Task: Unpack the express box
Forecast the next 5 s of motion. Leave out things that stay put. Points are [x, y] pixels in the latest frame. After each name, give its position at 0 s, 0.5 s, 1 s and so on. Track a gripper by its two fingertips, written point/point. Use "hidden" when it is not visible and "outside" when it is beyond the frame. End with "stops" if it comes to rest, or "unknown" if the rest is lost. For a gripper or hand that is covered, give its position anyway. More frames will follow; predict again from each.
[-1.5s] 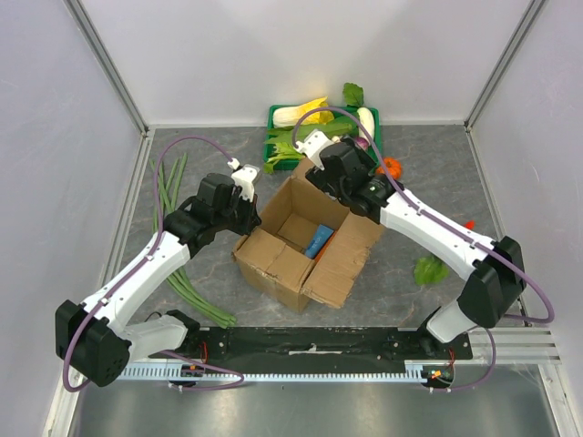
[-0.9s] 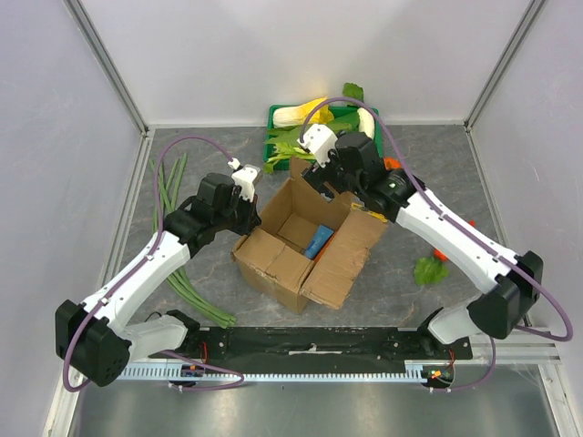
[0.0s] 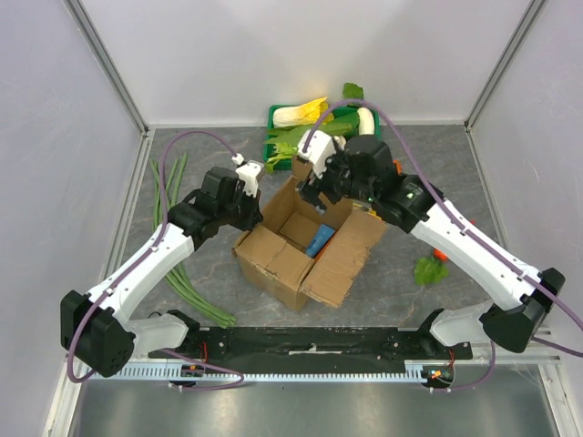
brown cardboard box: [302, 241] [301, 241] [300, 241] [297, 236] [294, 232] [291, 229] [295, 229] [290, 226] stops
robot's left gripper: [262, 218]/[262, 218] [263, 218]/[263, 218] [263, 218]/[263, 218] [241, 185]/[266, 192] [225, 188]/[254, 187] [234, 216]/[265, 216] [239, 215]/[270, 219] [234, 212]/[268, 213] [243, 210]/[276, 211] [234, 215]/[265, 216] [190, 217]/[223, 205]
robot's right gripper: [300, 195]/[317, 166] [314, 205]/[332, 181] [323, 203]/[335, 188] [334, 204]/[336, 202] [339, 217]/[344, 216] [330, 222]/[356, 220] [331, 225]/[359, 223] [332, 226]/[361, 223] [331, 229]/[361, 226] [333, 225]/[361, 223] [335, 223]/[362, 222]

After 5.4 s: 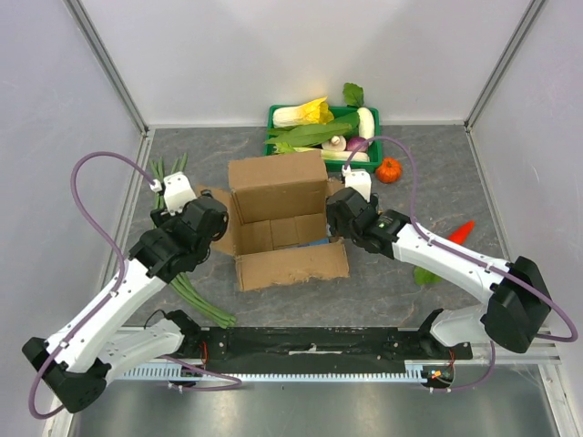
brown cardboard box: [286, 225] [286, 225] [286, 225] [287, 224] [288, 223] [292, 221] [296, 223] [296, 227] [296, 228] [296, 228] [297, 222]
robot's left gripper: [180, 227]/[210, 213] [189, 231]/[214, 222] [215, 209]/[220, 206] [216, 223]/[235, 216] [230, 229]/[236, 227] [236, 222]/[241, 221] [239, 216]/[243, 216] [230, 205]/[252, 205] [236, 221]/[255, 213] [259, 259]/[276, 246] [253, 254]/[271, 237]
robot's right gripper: [333, 223]/[360, 221] [332, 223]/[359, 221] [331, 222]/[358, 220] [330, 221]/[357, 218] [330, 220]/[357, 218] [324, 204]/[355, 200] [316, 199]/[345, 183] [302, 216]/[326, 197] [312, 206]/[338, 188] [319, 211]/[348, 195] [317, 218]/[343, 202]

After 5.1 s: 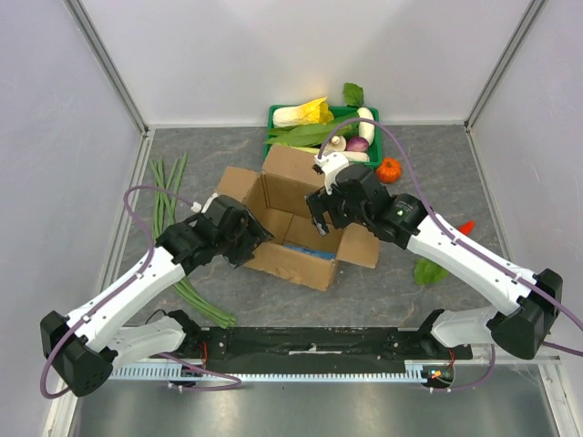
brown cardboard box: [298, 219] [300, 216] [301, 224] [286, 222] [285, 226] [285, 230] [284, 229] [284, 228] [283, 226] [282, 222] [277, 215]
blue tube: [310, 252] [310, 250] [306, 256] [284, 252] [285, 255] [289, 261] [287, 261] [286, 261] [288, 257] [288, 230] [335, 187]
orange tube: hidden hidden [294, 263] [270, 257] [271, 260] [274, 263] [272, 263] [271, 263] [272, 260] [271, 256] [259, 248]
robot's left gripper: [253, 254]/[272, 236] [255, 250]/[271, 232] [255, 241]/[257, 239] [234, 229]/[237, 227] [238, 227]/[242, 226] [238, 230]/[242, 229] [236, 230]/[239, 228] [236, 231]/[239, 229] [235, 229]/[238, 227] [234, 224]/[237, 222] [224, 214]/[227, 213]
robot's right gripper: [313, 219]/[338, 203] [305, 228]/[327, 209] [297, 233]/[319, 212] [277, 231]/[300, 212] [267, 232]/[287, 215] [278, 240]/[293, 229] [276, 240]/[289, 233] [272, 245]/[285, 237] [277, 239]/[284, 234] [273, 210]/[282, 205] [345, 145]/[356, 144]

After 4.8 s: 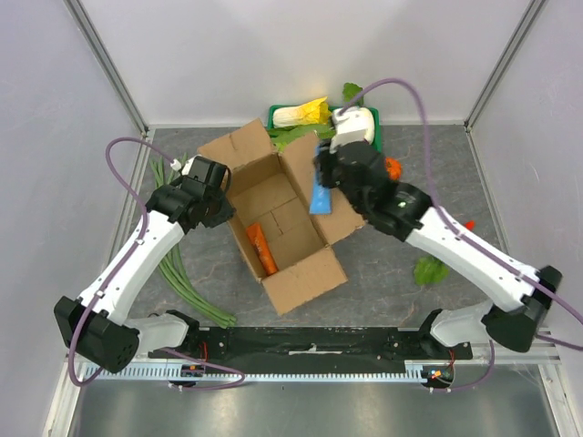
brown cardboard box: [279, 216] [273, 214] [267, 214] [267, 214] [267, 215] [268, 214] [269, 214] [272, 213] [271, 211] [269, 213] [267, 215]
blue tube: [321, 181] [365, 198] [358, 240] stops
orange tube: [262, 249] [252, 248] [244, 249] [245, 249] [245, 249] [247, 248] [252, 247] [255, 246] [258, 244] [261, 230] [262, 196]
robot's left gripper: [227, 216]/[230, 215] [219, 213]/[222, 212] [212, 213]/[214, 212] [212, 214]/[215, 212] [214, 213]/[217, 212] [216, 213]/[219, 211] [219, 211]/[222, 209] [221, 212]/[224, 210] [220, 212]/[222, 210] stops
robot's right gripper: [316, 158]/[327, 156] [366, 170]/[377, 170] [356, 217]/[365, 216] [351, 208]/[373, 207] [319, 161]/[342, 153] [256, 208]/[271, 196] [246, 237]/[263, 223] [249, 242]/[265, 230] [253, 235]/[258, 231] [253, 216]/[258, 214] [256, 191]/[260, 189]

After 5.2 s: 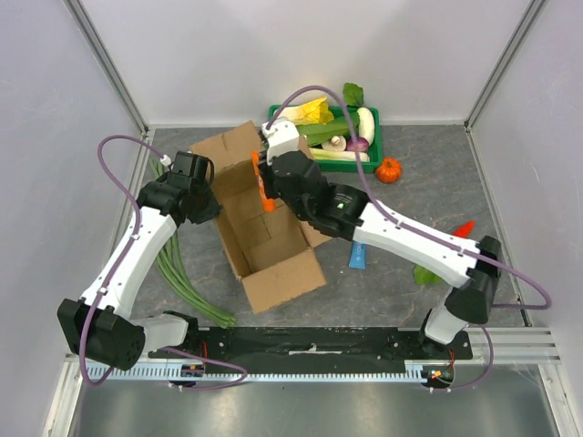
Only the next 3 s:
orange tube: [262, 181] [305, 178] [340, 210] [374, 243] [382, 248] stops
robot's left gripper: [215, 214]/[217, 213] [212, 219]/[215, 217] [211, 223]/[213, 221] [212, 220]/[214, 218] [210, 222]/[225, 208] [202, 219]/[227, 198] [195, 225]/[220, 210]
robot's right gripper: [263, 168]/[267, 166] [358, 142]/[363, 142] [379, 202]/[383, 202] [377, 228]/[381, 228] [369, 222]/[390, 224] [381, 189]/[415, 196] [439, 189]/[480, 200]

